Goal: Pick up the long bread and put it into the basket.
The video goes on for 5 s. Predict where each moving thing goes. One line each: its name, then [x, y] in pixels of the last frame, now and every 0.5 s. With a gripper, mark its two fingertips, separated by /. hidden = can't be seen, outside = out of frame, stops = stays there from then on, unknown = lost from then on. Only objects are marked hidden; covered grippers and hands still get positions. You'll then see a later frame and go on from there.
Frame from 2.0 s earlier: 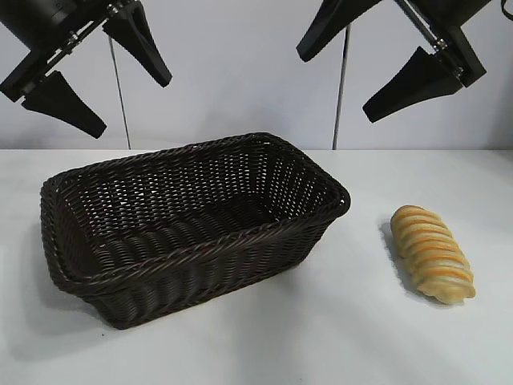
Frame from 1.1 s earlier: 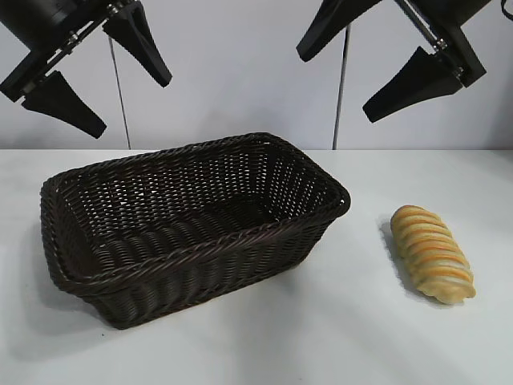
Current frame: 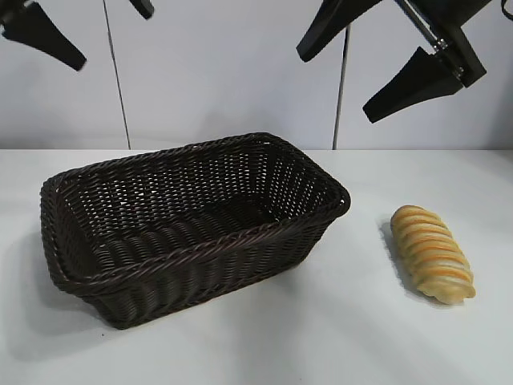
dark wicker basket: [192, 228] [192, 228] [192, 228] [192, 228] [193, 229] [174, 222] [150, 195] [157, 186] [161, 207] [161, 217] [160, 218]
left gripper: [82, 67]/[150, 16] [3, 22]/[40, 14] [0, 172]/[21, 156] [10, 222]/[65, 200] [32, 254]/[94, 234] [42, 219]/[60, 215] [23, 176]/[38, 172] [42, 168]/[57, 164] [55, 191]/[70, 187] [39, 197]/[88, 185] [9, 97]/[42, 83]

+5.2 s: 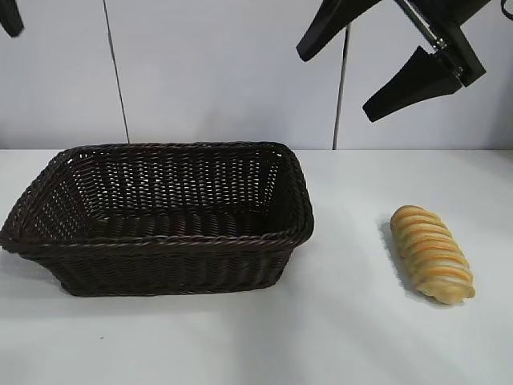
right gripper: [301, 57]/[367, 116] [301, 57]/[367, 116] [303, 58]/[368, 116] [304, 59]/[370, 115] [304, 59]/[370, 115] [304, 59]/[370, 115] outside outside [446, 108]/[511, 111] [436, 202]/[511, 205] [415, 242]/[494, 246]

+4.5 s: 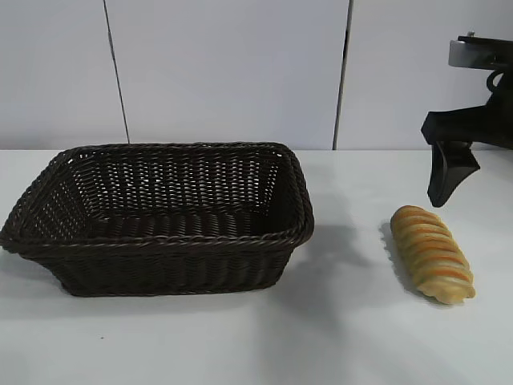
long ridged bread: [432, 254] [432, 254] [433, 243] [434, 223] [455, 65] [299, 32] [174, 46] [145, 127] [144, 206] [168, 221] [171, 221]
right gripper: [436, 206]/[511, 209] [414, 243]/[493, 247] [412, 248]/[475, 249] [426, 228]/[459, 223] [443, 69]/[478, 61] [297, 39]/[330, 32] [143, 67]/[176, 59] [138, 123]/[193, 114] [131, 184]/[212, 175] outside outside

